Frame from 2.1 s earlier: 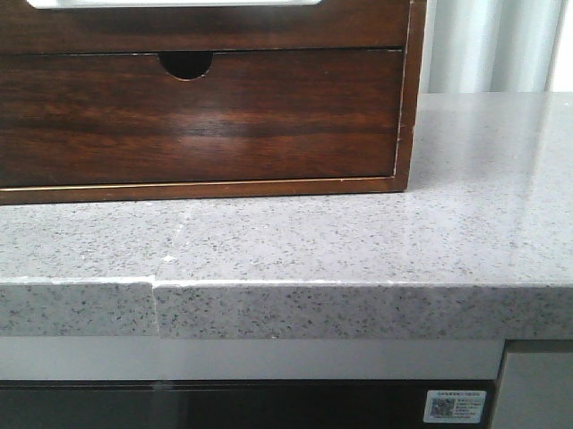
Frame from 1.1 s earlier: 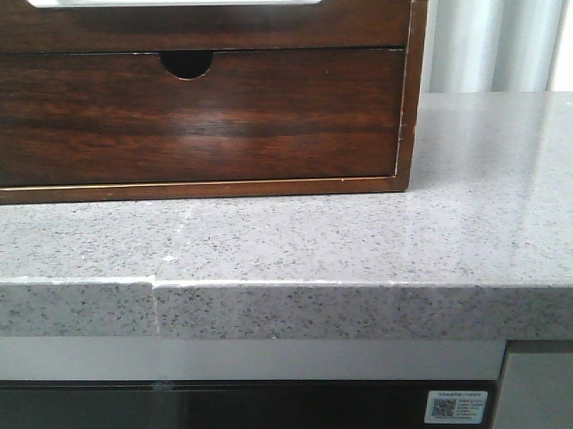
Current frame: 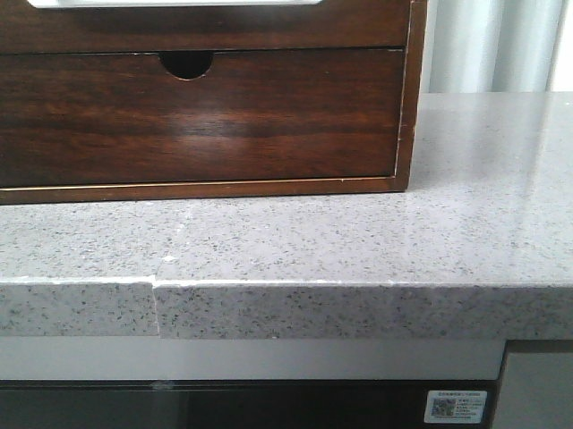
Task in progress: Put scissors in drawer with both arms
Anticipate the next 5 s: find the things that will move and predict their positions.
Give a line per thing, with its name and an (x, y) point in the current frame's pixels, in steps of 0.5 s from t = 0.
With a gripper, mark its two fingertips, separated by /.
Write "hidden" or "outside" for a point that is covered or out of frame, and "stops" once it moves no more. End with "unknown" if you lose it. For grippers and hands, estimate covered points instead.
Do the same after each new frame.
dark wooden drawer with white handle: (202, 24) (202, 24) (202, 24) (202, 24) (202, 24) (202, 24) (202, 24) (203, 24) (210, 25) (231, 32) (245, 40)
left gripper: outside outside outside outside outside outside (83, 15)/(72, 0) (100, 11)/(90, 0) (105, 5)/(97, 0) outside outside

